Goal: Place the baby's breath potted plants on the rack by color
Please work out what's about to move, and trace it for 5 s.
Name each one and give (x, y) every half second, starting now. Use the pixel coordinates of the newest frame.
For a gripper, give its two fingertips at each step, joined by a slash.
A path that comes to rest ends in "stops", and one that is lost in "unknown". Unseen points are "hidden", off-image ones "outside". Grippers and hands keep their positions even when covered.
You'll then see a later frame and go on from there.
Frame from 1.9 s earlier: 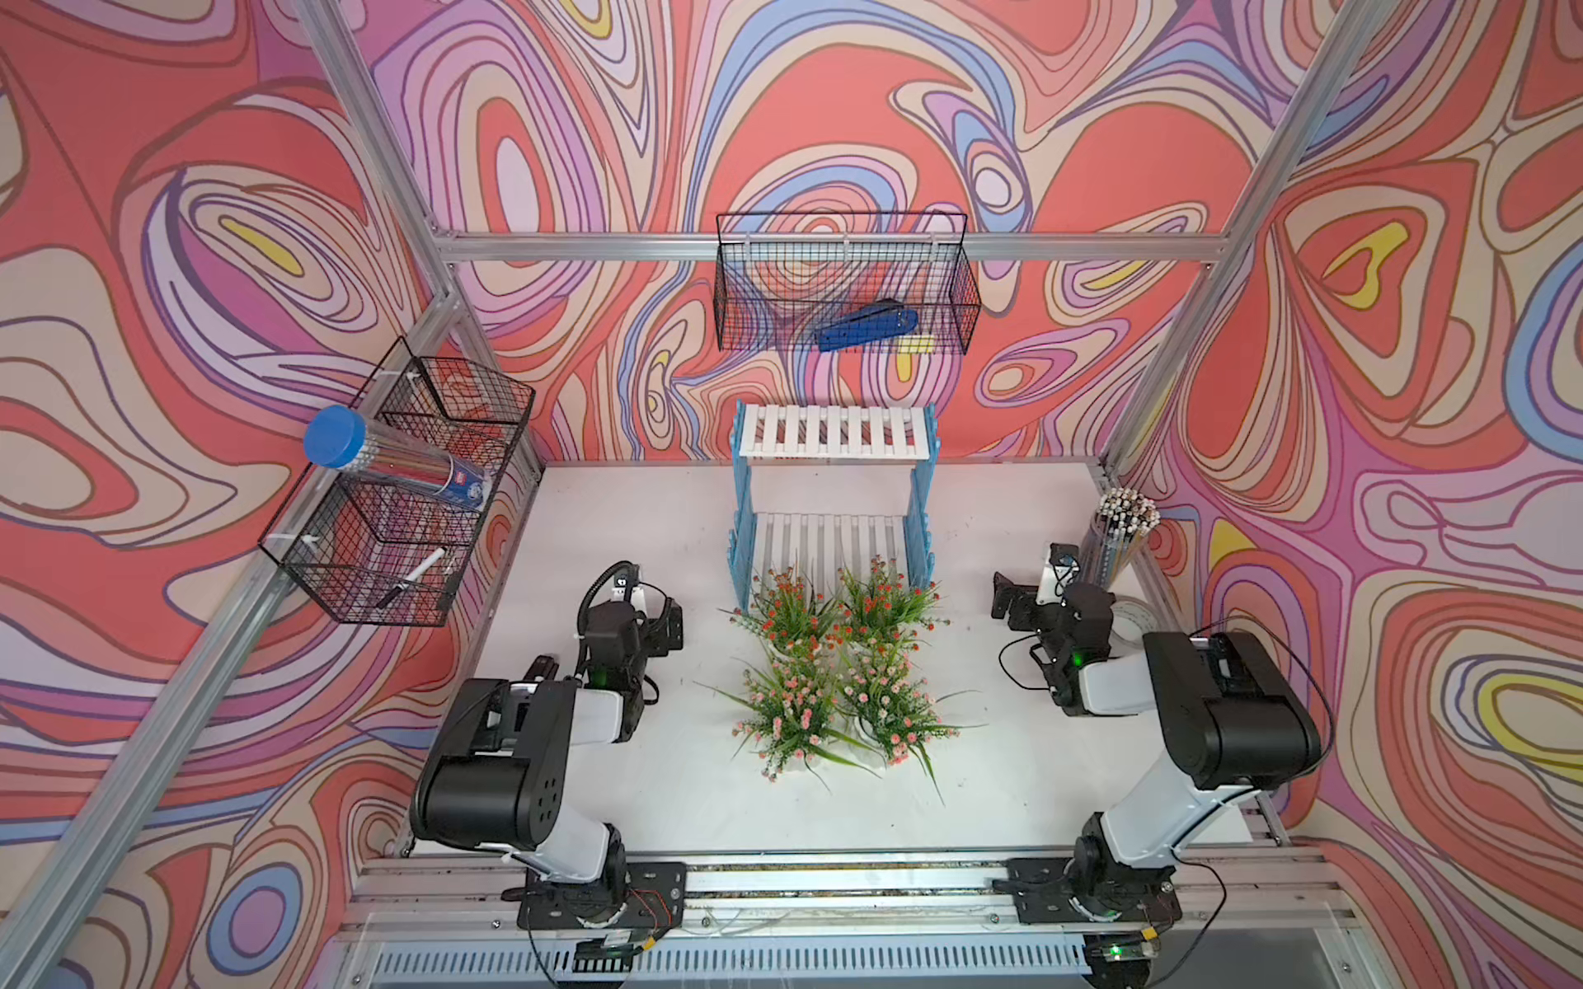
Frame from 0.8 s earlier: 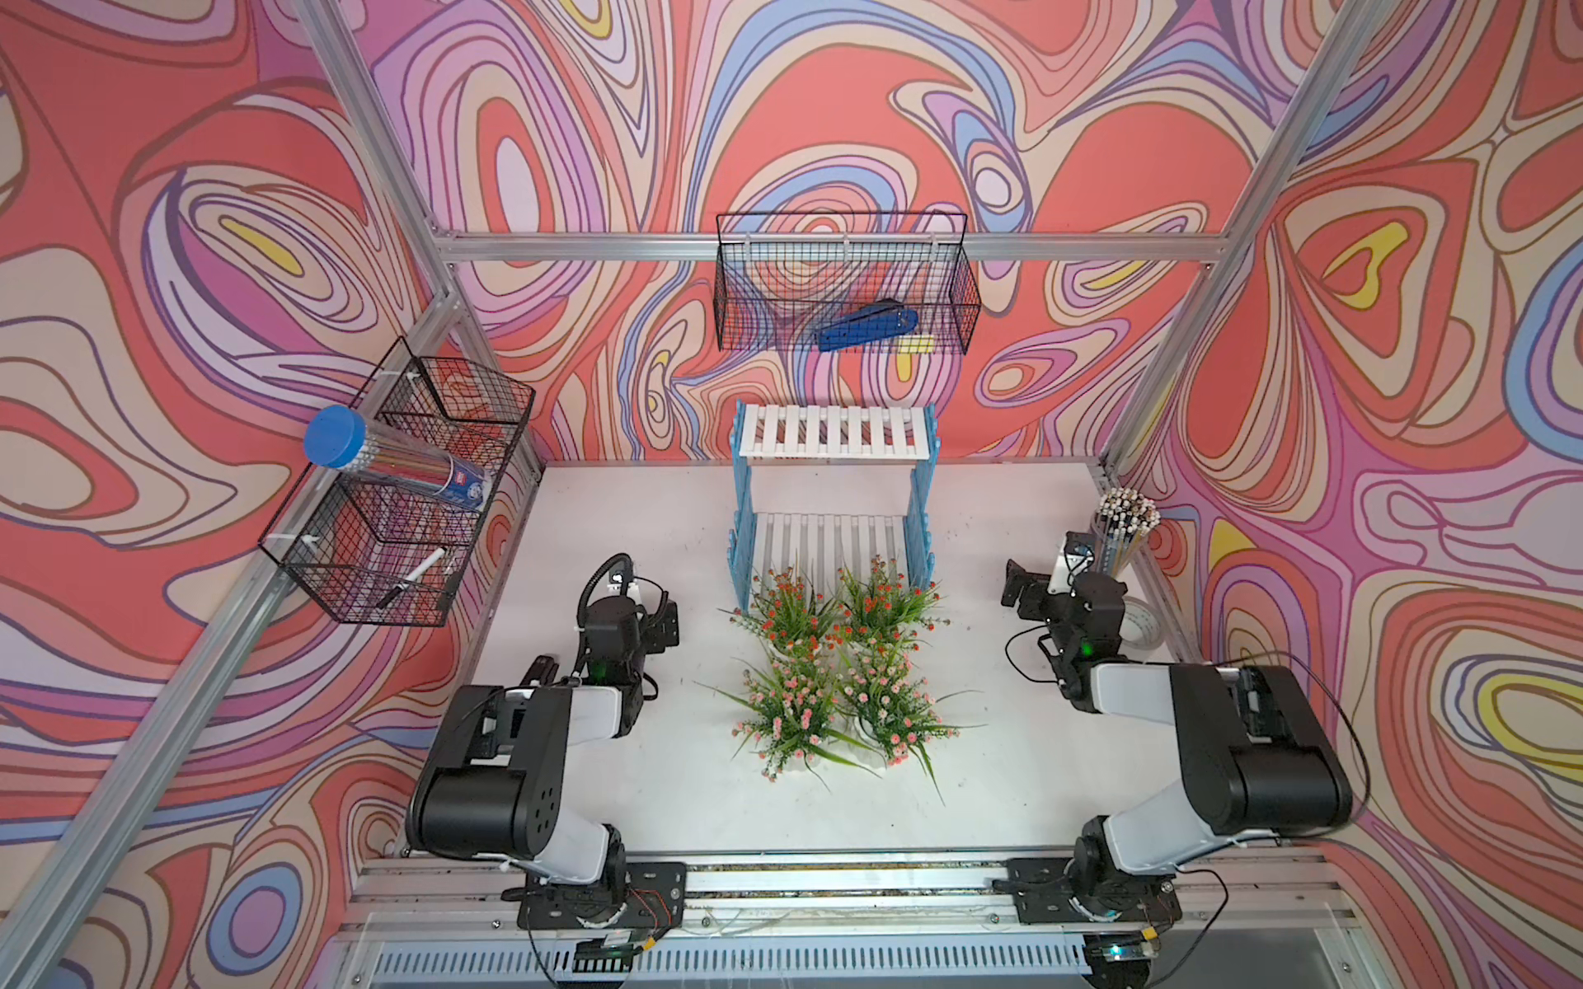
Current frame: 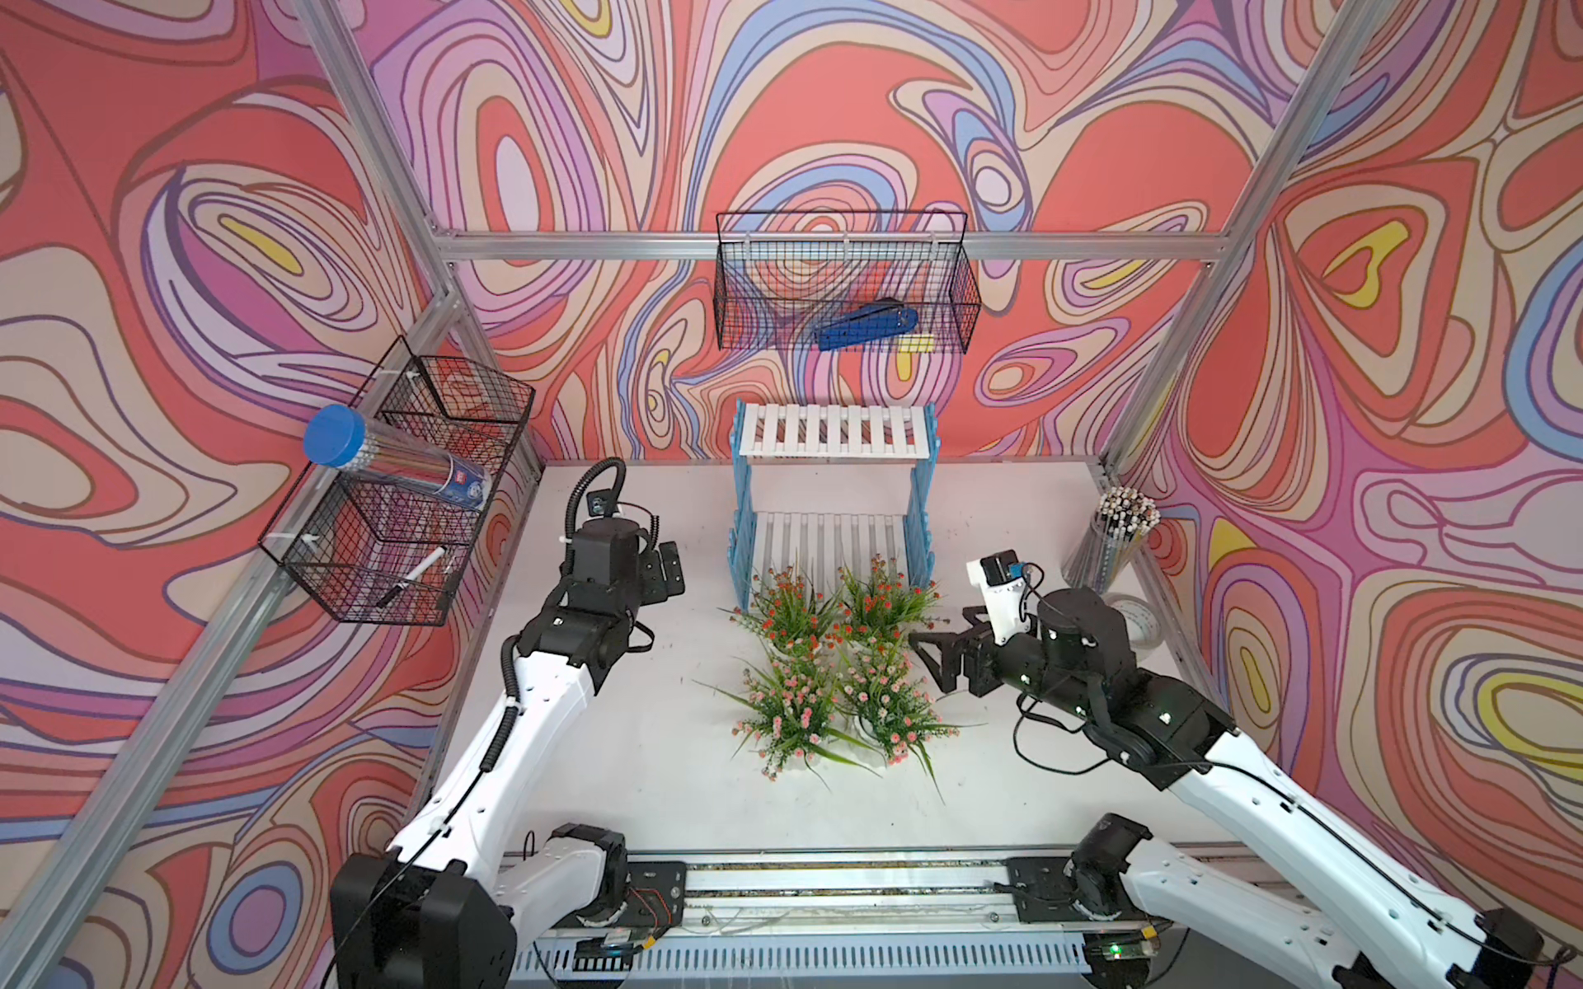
pink flower potted plant: (890, 710) (887, 708) (884, 706) (882, 704) (877, 699) (870, 692) (868, 690) (882, 674) (891, 612) (856, 453) (865, 378)
robot's right gripper: (910, 638)/(961, 613) (886, 750)/(936, 713) (875, 800)/(928, 762) (863, 772)/(918, 739) (853, 742)/(908, 712) (841, 723)/(896, 695) (840, 718)/(889, 692) (858, 721)/(907, 693) (871, 656)/(929, 627) (839, 508)/(901, 483) (848, 421)/(904, 404)

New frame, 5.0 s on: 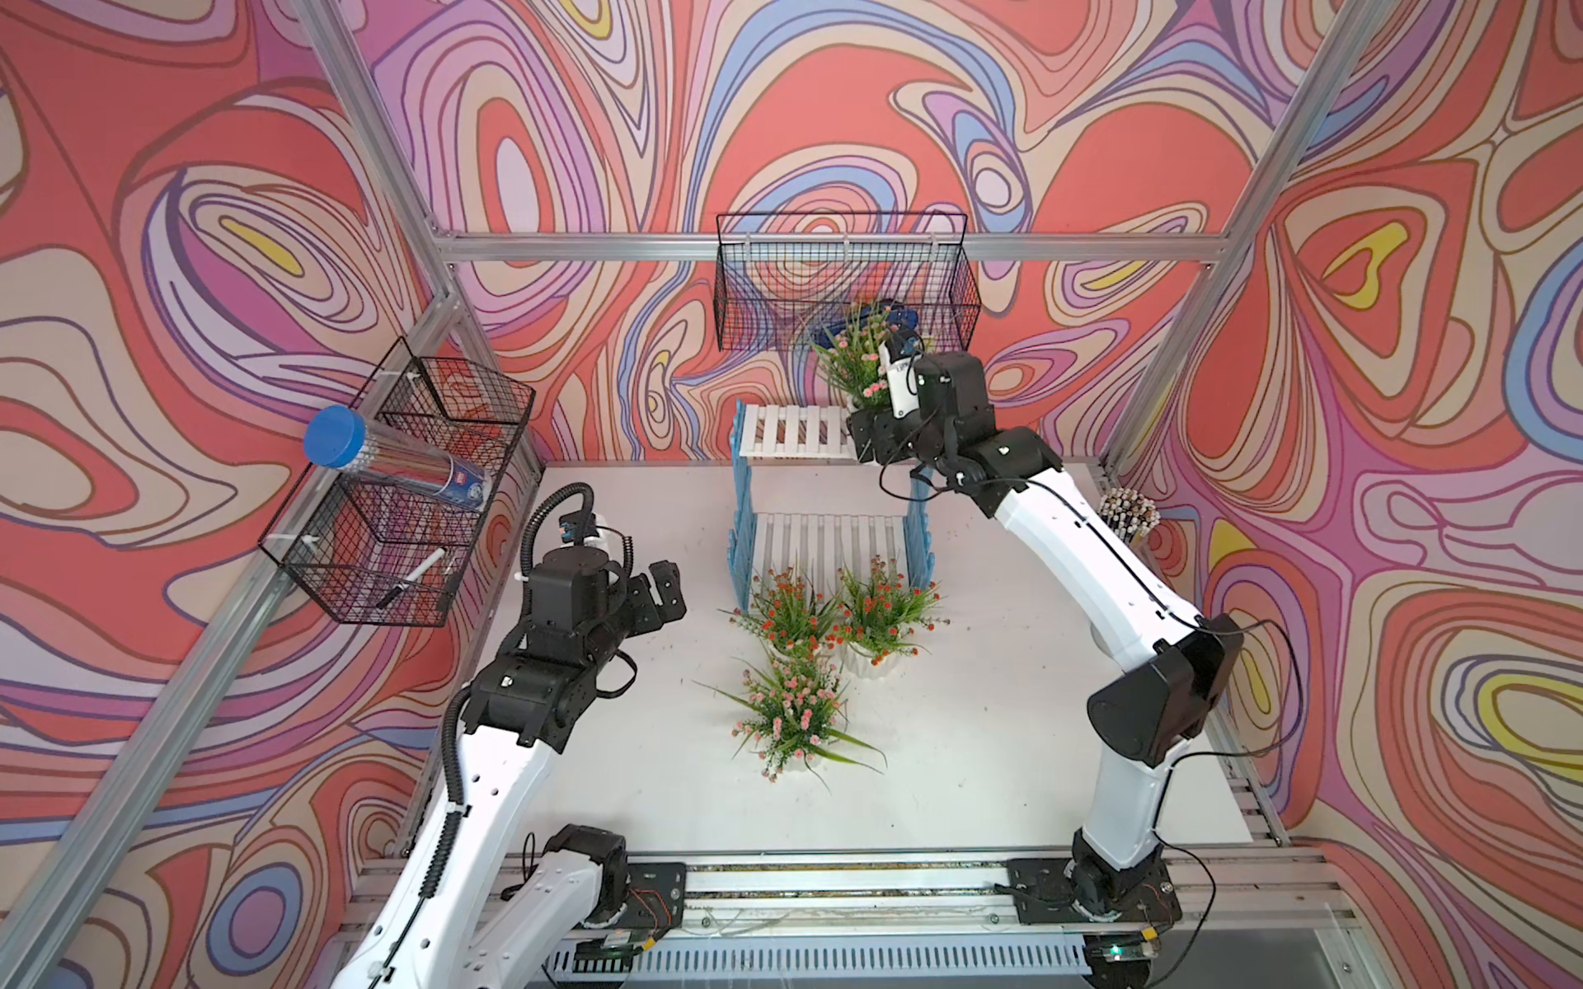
pink flower potted plant: (791, 710) (791, 710) (791, 710) (791, 710) (791, 710) (791, 710) (791, 710) (791, 710) (790, 710) (788, 710) (779, 659)
robot's right gripper: (850, 420)/(906, 403) (845, 411)/(899, 396) (843, 409)/(902, 394) (852, 418)/(912, 402) (864, 451)/(924, 432) (823, 679)/(871, 628) (840, 788)/(884, 734) (805, 787)/(847, 734) (782, 760)/(824, 709) (771, 750)/(814, 704) (777, 743)/(819, 702)

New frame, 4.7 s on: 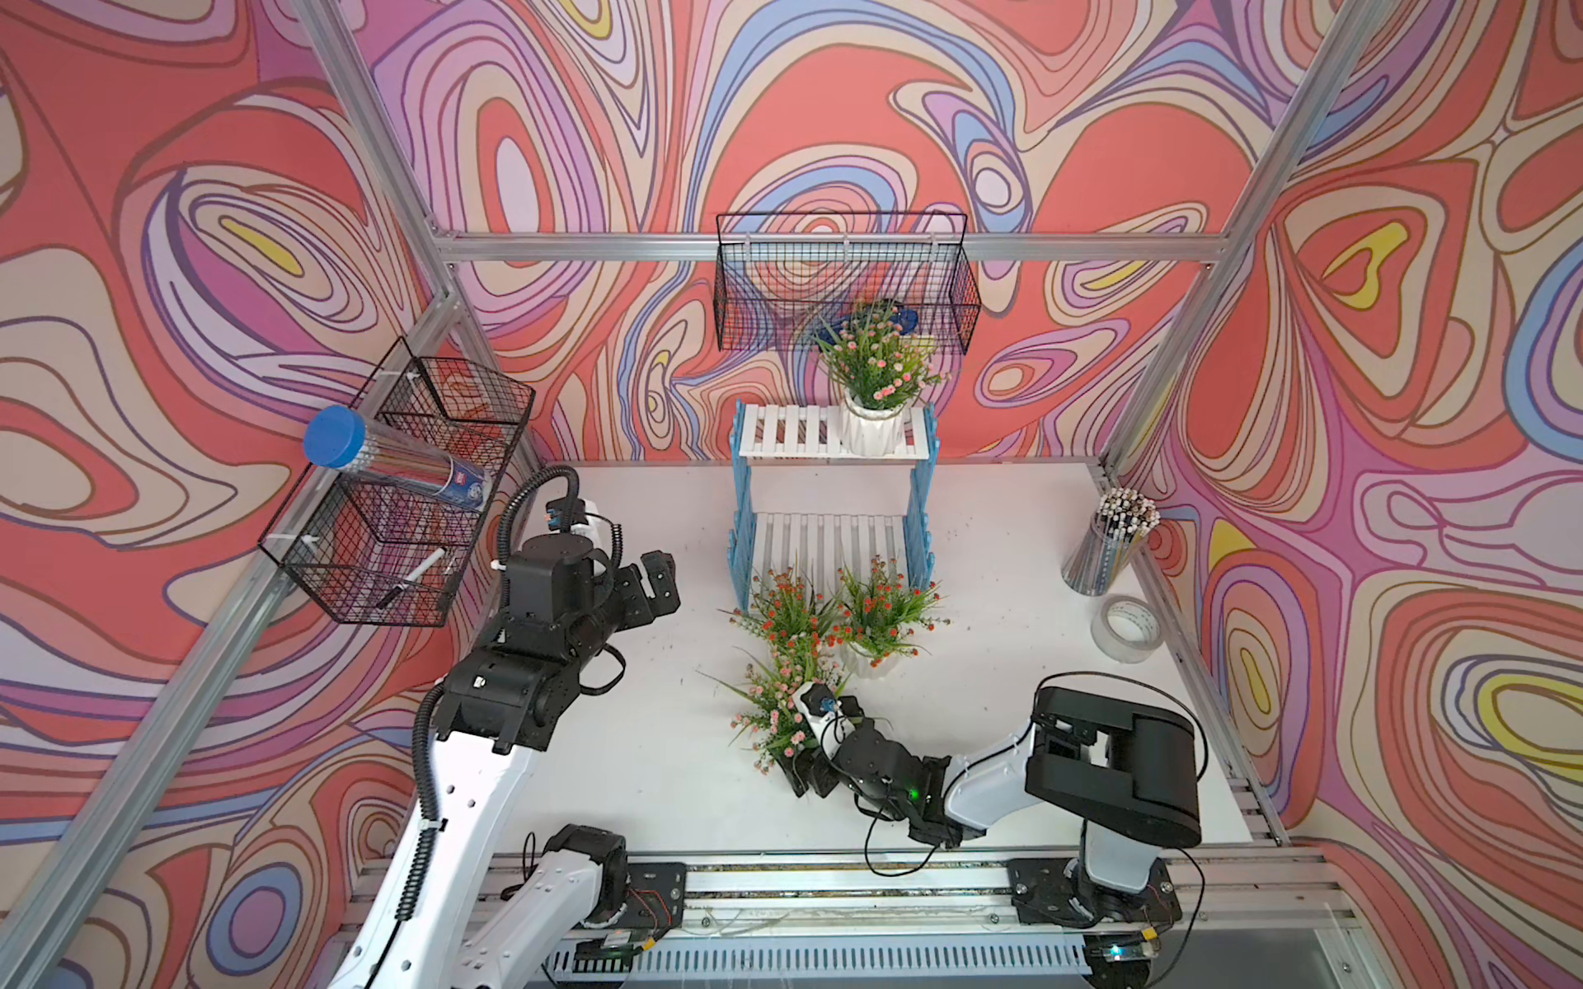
pink flower potted plant: (787, 710) (773, 625) (760, 540) (744, 454) (745, 428) (756, 401) (764, 386) (764, 381) stops
robot's left gripper: (602, 577)/(671, 559) (600, 578)/(670, 561) (593, 582)/(666, 569) (583, 605)/(657, 594) (582, 612)/(656, 601) (594, 607)/(667, 598) stops
robot's right gripper: (770, 743)/(812, 702) (776, 748)/(818, 703) (739, 672)/(789, 626) (714, 491)/(771, 459) (728, 464)/(782, 439) (741, 427)/(798, 406) (742, 429)/(797, 410) (748, 416)/(803, 400) (747, 410)/(802, 394) stops

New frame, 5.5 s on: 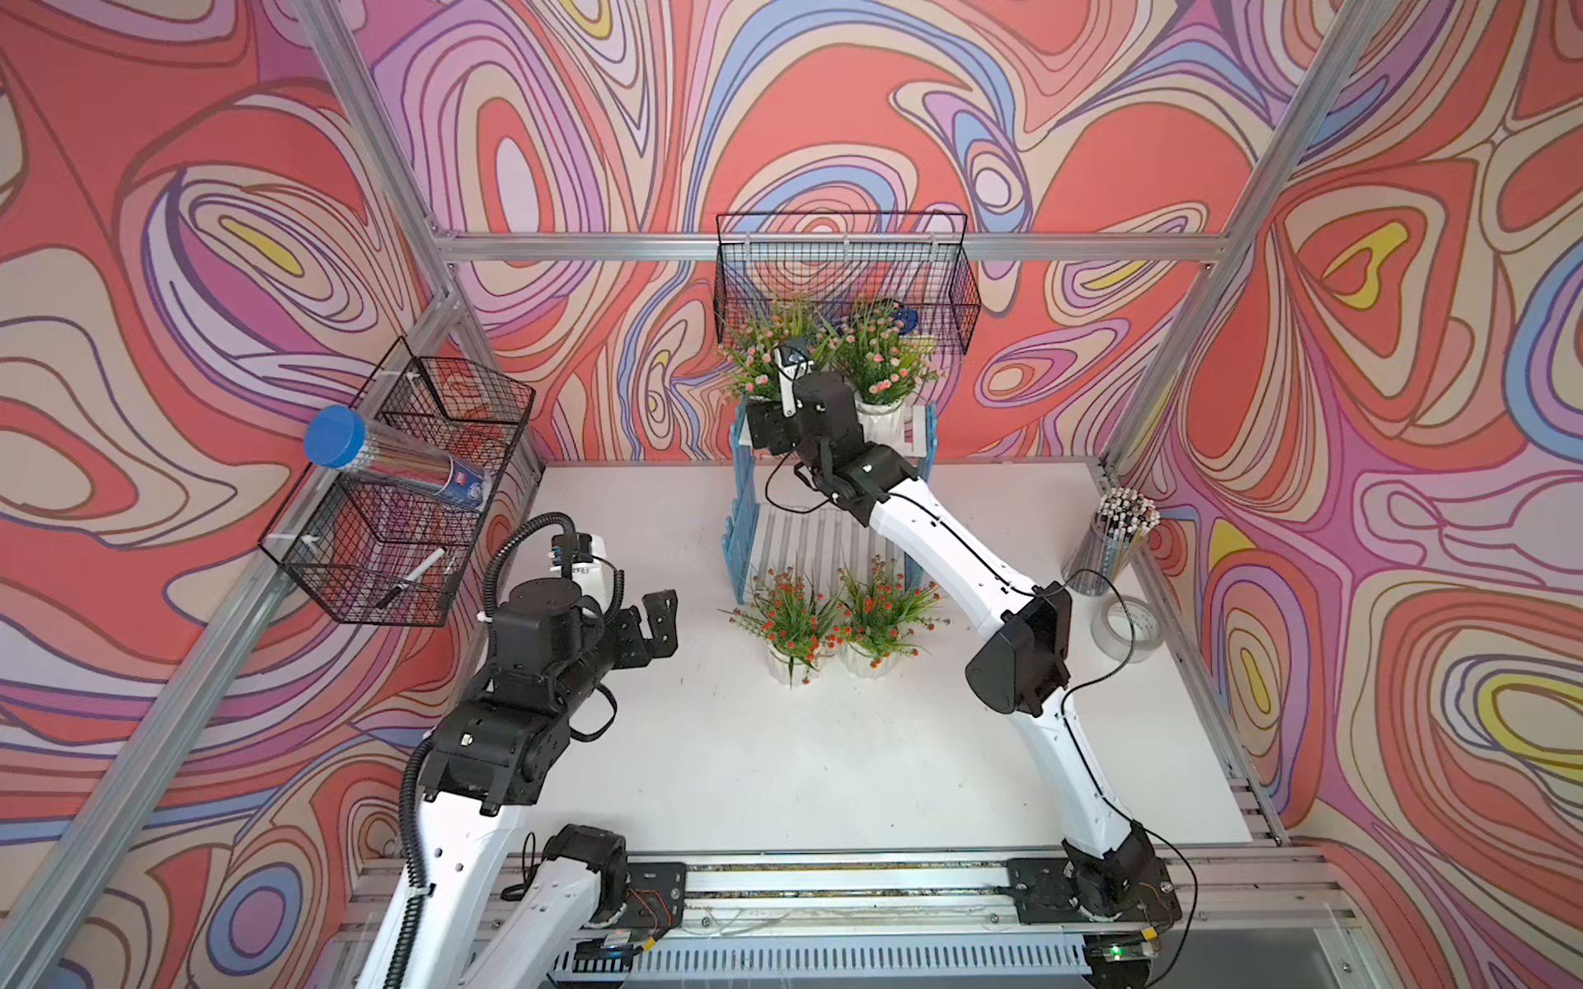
red flower potted plant: (878, 616) (878, 616) (878, 616) (878, 616) (878, 616) (878, 616) (878, 616) (875, 614) (871, 603) (866, 587) (856, 533)
robot's left gripper: (603, 602)/(674, 595) (603, 603)/(674, 595) (611, 603)/(681, 595) (639, 613)/(701, 599) (646, 610)/(708, 596) (647, 600)/(709, 586) stops
robot's right gripper: (754, 399)/(810, 384) (754, 398)/(814, 382) (737, 430)/(800, 405) (823, 584)/(886, 552) (870, 697)/(931, 674) (862, 679)/(921, 664) (853, 654)/(908, 638) (843, 653)/(895, 632) (839, 653)/(886, 631) (833, 628)/(882, 607) (818, 566)/(871, 553)

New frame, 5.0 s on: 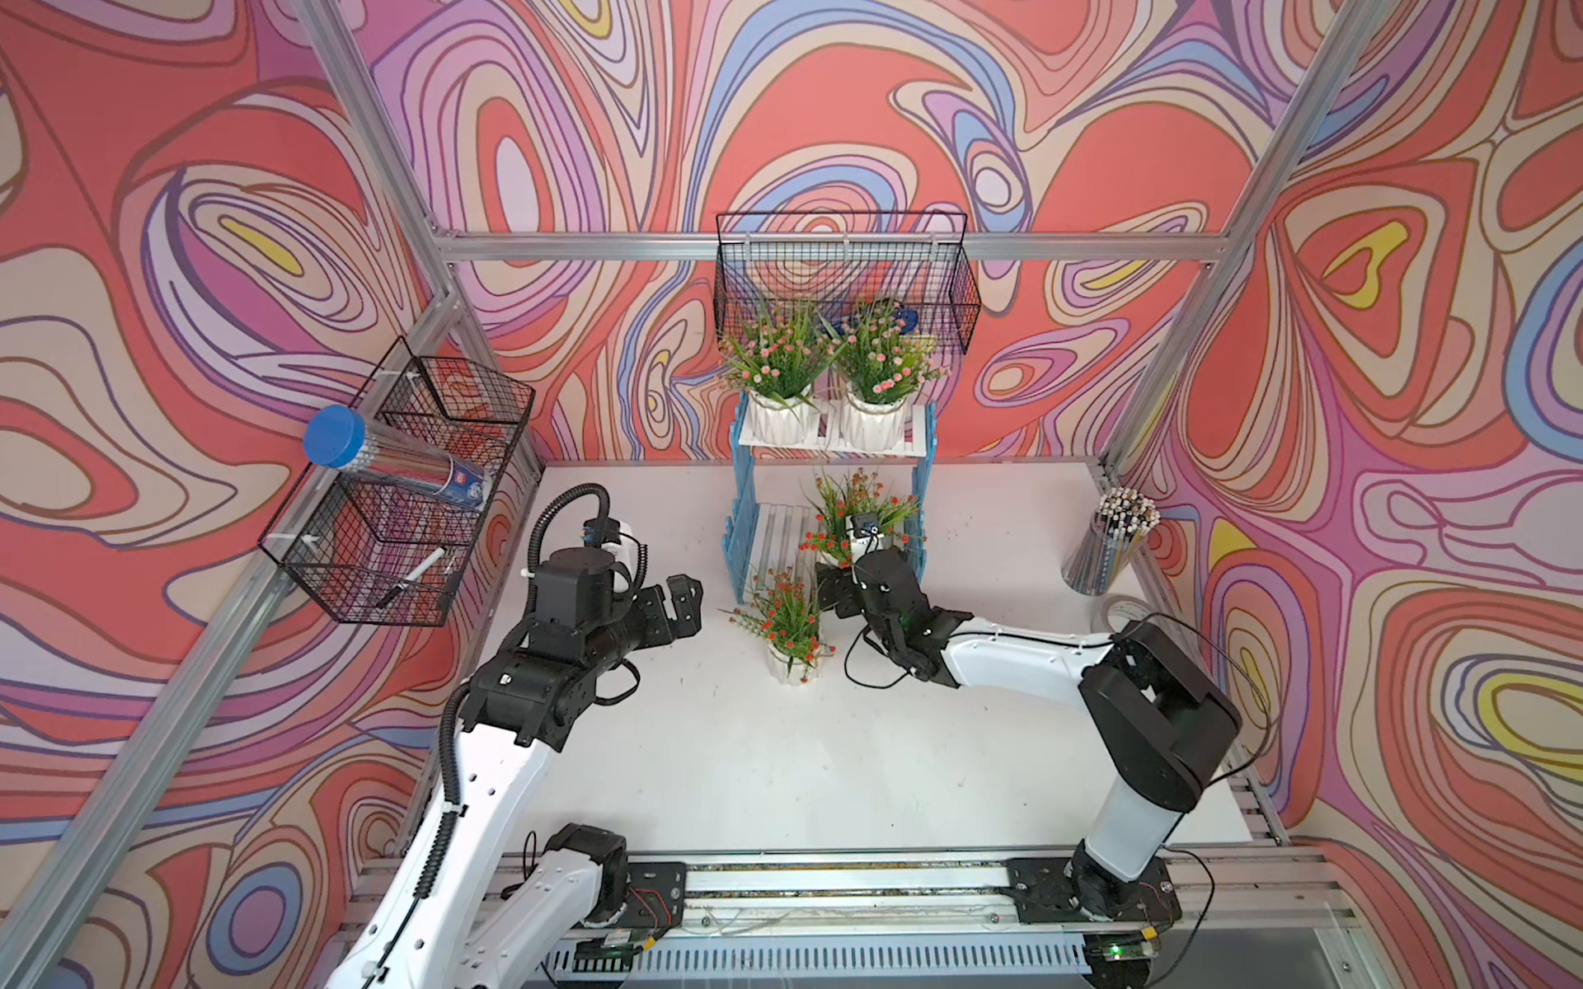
robot's left gripper: (635, 599)/(700, 587) (635, 599)/(700, 587) (635, 599)/(700, 587) (633, 599)/(699, 587) (634, 608)/(699, 596) (652, 623)/(716, 615) (714, 692)/(777, 704) (764, 685)/(820, 709) (767, 657)/(822, 682) (777, 645)/(829, 672) (783, 623)/(835, 652)
robot's right gripper: (819, 564)/(871, 551) (823, 545)/(873, 538) (836, 549)/(886, 546) (838, 549)/(891, 550) (836, 545)/(890, 546) (825, 525)/(883, 524) (848, 522)/(913, 517) (865, 553)/(929, 543) (872, 563)/(936, 553) stops

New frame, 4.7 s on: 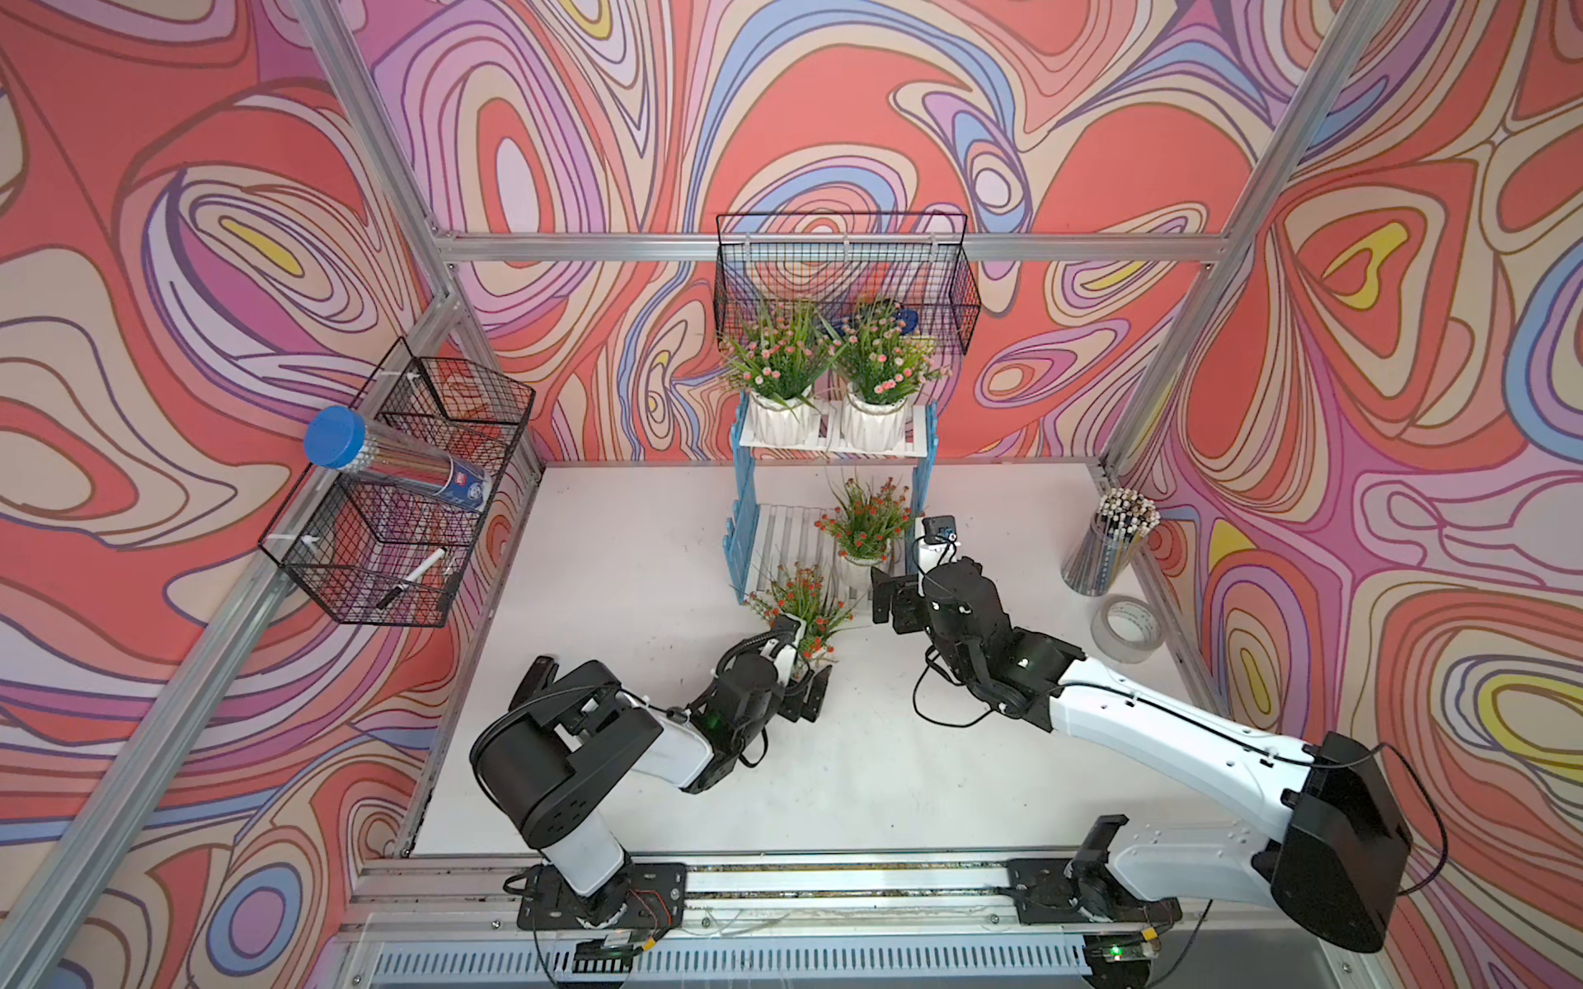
red flower potted plant: (804, 621) (806, 616) (804, 619) (801, 597) (797, 555) (795, 529) stops
robot's left gripper: (779, 641)/(831, 669) (788, 618)/(839, 648) (789, 622)/(834, 649) (778, 614)/(827, 641) (785, 563)/(838, 584) (781, 538)/(831, 552) (781, 531)/(830, 543) (780, 533)/(833, 545) (768, 538)/(825, 548) (726, 592)/(788, 601) (631, 602)/(698, 604)
robot's right gripper: (873, 569)/(937, 559) (871, 573)/(934, 563) (871, 576)/(934, 566) (872, 579)/(935, 570) (888, 578)/(953, 569) (903, 574)/(970, 565) (903, 575)/(970, 565) (900, 583)/(965, 571) (901, 584)/(967, 572) (903, 597)/(968, 584) (963, 555)/(1026, 556)

